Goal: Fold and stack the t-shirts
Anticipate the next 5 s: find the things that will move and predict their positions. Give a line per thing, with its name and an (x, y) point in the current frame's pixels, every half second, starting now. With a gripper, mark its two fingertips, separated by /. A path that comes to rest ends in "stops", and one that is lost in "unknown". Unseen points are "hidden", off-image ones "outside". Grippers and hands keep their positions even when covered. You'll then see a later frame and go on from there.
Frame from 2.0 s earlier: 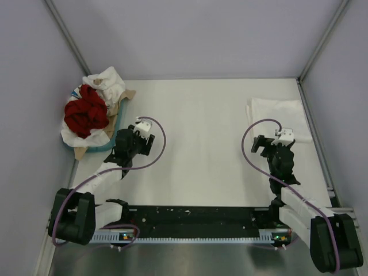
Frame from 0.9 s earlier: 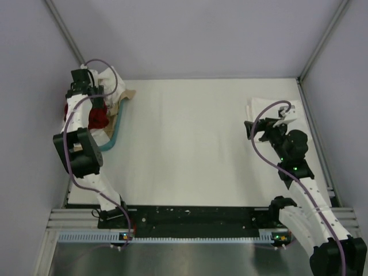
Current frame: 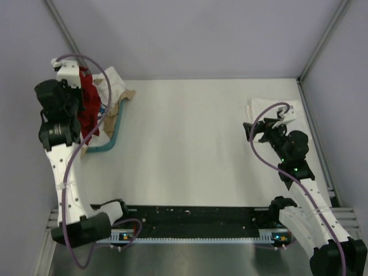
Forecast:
red t-shirt: (85, 106) (164, 144) (189, 162) (190, 162) (189, 162) (182, 159) (187, 121) (212, 133) (214, 131) (214, 128) (205, 121)
robot's left gripper: (75, 93)/(75, 93) (162, 128)/(163, 128) (162, 127)/(170, 137) (118, 136)/(130, 139) (89, 133)/(104, 134) (91, 131)/(106, 132) (132, 110)/(145, 119) (181, 146)/(185, 159) (192, 164)/(193, 177) (161, 129)/(161, 129) (90, 93)/(90, 93)
robot's right gripper: (245, 122)/(264, 118) (241, 121)/(259, 117) (220, 136)/(233, 131) (165, 166)/(171, 147) (151, 166)/(154, 156) (141, 144)/(141, 144) (238, 67)/(238, 67) (256, 109)/(256, 109) (258, 108)/(258, 108) (274, 94)/(274, 94) (303, 79)/(303, 79)

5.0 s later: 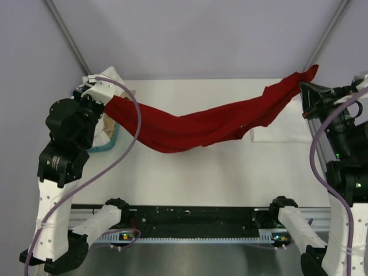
red t-shirt: (204, 121) (212, 154) (199, 160) (203, 135) (199, 135) (199, 135) (199, 135) (197, 135) (190, 129) (187, 126) (187, 126)
robot's left gripper: (87, 93)/(87, 93) (74, 108)/(74, 108) (117, 117)/(123, 123) (132, 126)/(138, 133) (119, 134)/(124, 140) (118, 140)/(123, 145) (118, 141)/(123, 146) (118, 141)/(123, 146) (121, 142)/(127, 147) (126, 151)/(129, 157) (123, 151)/(125, 158)
robot's right gripper: (304, 80)/(304, 80) (316, 91)/(316, 91) (238, 93)/(238, 93) (229, 55)/(239, 57) (220, 113)/(237, 111) (216, 152)/(223, 150) (214, 157)/(215, 157) (206, 141)/(206, 141) (165, 74)/(177, 74) (197, 107)/(212, 102) (239, 131)/(251, 134)

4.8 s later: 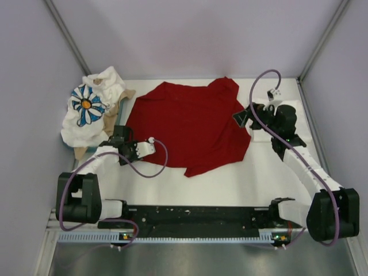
red t-shirt: (187, 126) (187, 126) (188, 122) (191, 127) (189, 138) (184, 128) (189, 114) (189, 126) (187, 136) stops
robot's left gripper: (125, 154)/(127, 161) (124, 154)/(124, 154) (119, 151)/(119, 151) (94, 118)/(94, 118) (65, 115)/(65, 115) (78, 66)/(78, 66) (72, 64)/(72, 64) (117, 161)/(117, 161) (123, 171)/(126, 176) (114, 167)/(117, 175) (115, 171)/(117, 179)
robot's right gripper: (233, 115)/(247, 115) (240, 148)/(251, 152) (241, 149)/(241, 149) (262, 115)/(262, 115) (283, 115)/(283, 115) (255, 40)/(255, 40) (268, 43)/(268, 43) (242, 142)/(242, 142) (238, 131)/(253, 134) (234, 165)/(252, 165) (237, 182)/(238, 182)

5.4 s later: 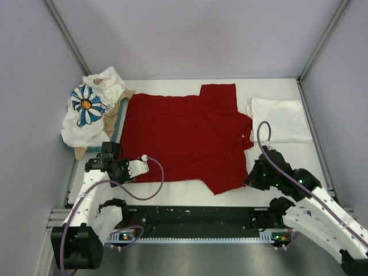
red t-shirt: (187, 139) (189, 141) (189, 137) (189, 129) (189, 126) stops
robot's left gripper: (118, 173)/(120, 182) (119, 179)/(120, 185) (118, 170)/(118, 170) (122, 145)/(122, 145) (124, 142)/(124, 142) (121, 131)/(124, 134) (122, 124)/(126, 127) (124, 145)/(128, 150) stops
robot's right gripper: (244, 182)/(245, 182) (250, 186)/(250, 186) (255, 175)/(255, 175) (253, 137)/(253, 137) (248, 123)/(248, 123) (245, 123)/(245, 123) (238, 113)/(241, 113) (227, 111)/(237, 110) (214, 139)/(219, 137) (219, 135)/(219, 135) (208, 119)/(211, 117)

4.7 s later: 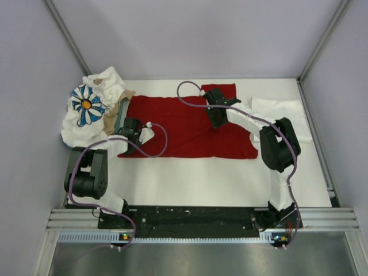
red t-shirt: (189, 125) (189, 125) (189, 125) (189, 125) (189, 134) (189, 145) (189, 154) (189, 163) (189, 166) stops
robot's left gripper: (123, 147)/(125, 150) (123, 147)/(125, 150) (120, 140)/(126, 150) (127, 149)/(130, 155) (125, 158)/(125, 158) (116, 183)/(116, 183) (112, 168)/(117, 178) (124, 119)/(129, 127) (128, 120)/(133, 127) (131, 127)/(134, 132) (131, 135)/(131, 135)
robot's right gripper: (216, 126)/(217, 126) (204, 114)/(209, 111) (216, 114)/(231, 111) (247, 153)/(258, 159) (253, 161)/(253, 161) (261, 183)/(261, 183) (257, 168)/(272, 183) (235, 107)/(249, 110) (227, 115)/(238, 115) (230, 117)/(230, 117) (235, 124)/(235, 124)

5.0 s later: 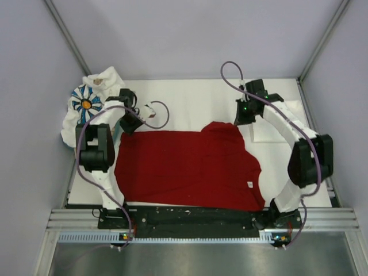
red t-shirt: (188, 167) (187, 176) (186, 179) (187, 179) (187, 179) (186, 180) (186, 180) (186, 180) (186, 180) (186, 178) (186, 176)
robot's left gripper: (131, 135)/(131, 135) (125, 149)/(125, 149) (124, 159)/(124, 159) (120, 158)/(124, 167) (180, 155)/(181, 156) (171, 165)/(171, 166) (170, 164)/(170, 165) (172, 162)/(173, 166) (210, 173)/(207, 184) (218, 181)/(216, 190) (211, 186)/(211, 186)
robot's right gripper: (235, 124)/(235, 124) (248, 158)/(248, 158) (249, 176)/(249, 176) (246, 177)/(258, 183) (231, 156)/(231, 156) (215, 164)/(215, 164) (209, 183)/(209, 183) (214, 182)/(214, 182) (236, 159)/(245, 162) (239, 157)/(243, 159) (240, 153)/(241, 153)

